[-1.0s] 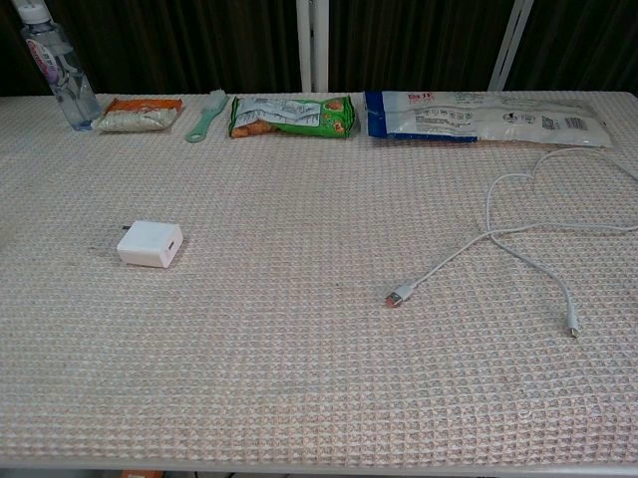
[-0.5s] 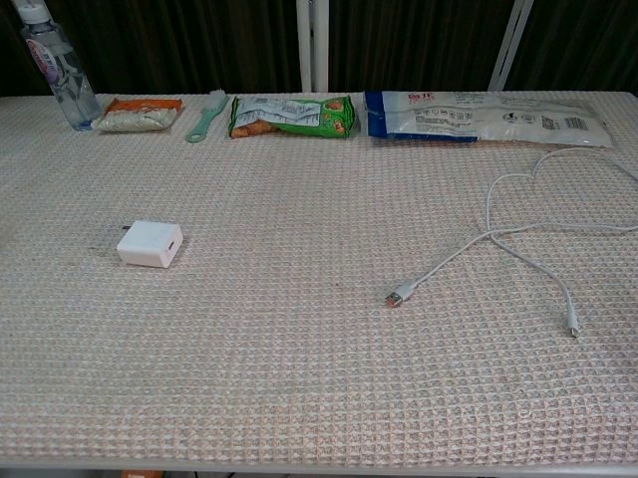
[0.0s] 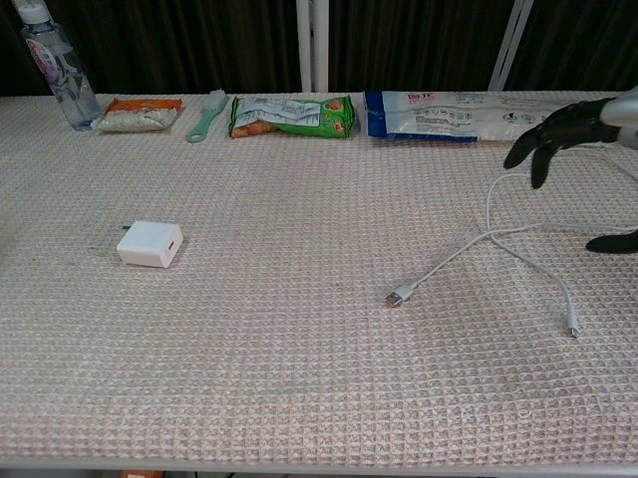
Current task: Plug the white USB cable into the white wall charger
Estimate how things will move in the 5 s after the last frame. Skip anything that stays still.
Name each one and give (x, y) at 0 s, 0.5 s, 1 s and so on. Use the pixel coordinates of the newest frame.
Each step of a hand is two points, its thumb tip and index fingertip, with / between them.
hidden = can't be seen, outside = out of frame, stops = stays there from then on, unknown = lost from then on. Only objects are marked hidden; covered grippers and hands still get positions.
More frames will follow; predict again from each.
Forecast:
white USB cable: (520, 230) (520, 230) (520, 230) (520, 230) (520, 230) (521, 228) (527, 216) (540, 194) (547, 184) (545, 187) (545, 189)
left robot hand: outside outside outside outside outside outside outside (51, 210)/(78, 147) (129, 263)/(177, 209) (134, 262)/(171, 219) (140, 264)/(169, 225)
right robot hand: (588, 245)/(536, 186) (451, 282)/(402, 250) (430, 296)/(394, 275) (419, 296)/(390, 282) (413, 297)/(391, 287) (410, 290)/(394, 281) (429, 236)/(413, 226) (474, 147)/(458, 135) (504, 119)/(488, 105) (497, 136)/(481, 123) (498, 142)/(483, 129)

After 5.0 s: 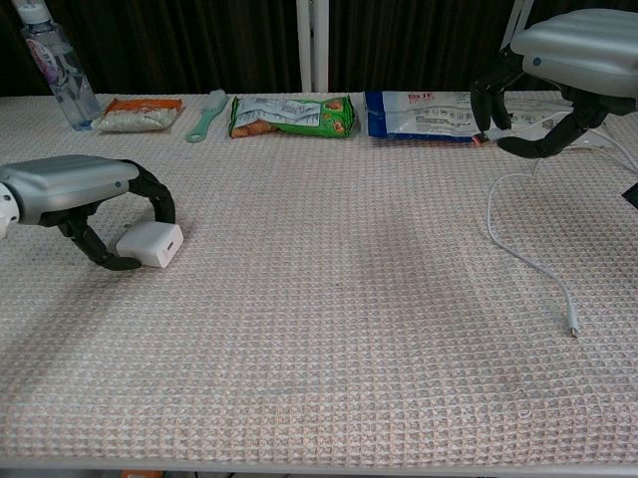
white USB cable: (545, 189) (536, 199) (511, 205) (477, 201) (463, 202) (455, 200) (454, 200) (451, 202) stops
white wall charger: (150, 244) (149, 217) (155, 176) (186, 152) (208, 139) (214, 141) (223, 143) (225, 145) (227, 151) stops
left robot hand: (140, 264)/(169, 225) (143, 239)/(164, 197) (153, 199)/(168, 155) (190, 174)/(194, 131) (212, 161)/(214, 117) (218, 163)/(220, 118) (228, 165)/(231, 121) (229, 166)/(232, 123) (231, 172)/(234, 128) (230, 173)/(234, 129) (233, 178)/(235, 133)
right robot hand: (498, 142)/(483, 129) (454, 156)/(440, 144) (359, 163)/(348, 151) (295, 143)/(287, 130) (278, 151)/(271, 138) (268, 145)/(262, 132) (267, 145)/(262, 133) (262, 151)/(257, 139) (261, 156)/(256, 144) (260, 157)/(255, 145) (265, 168)/(253, 142)

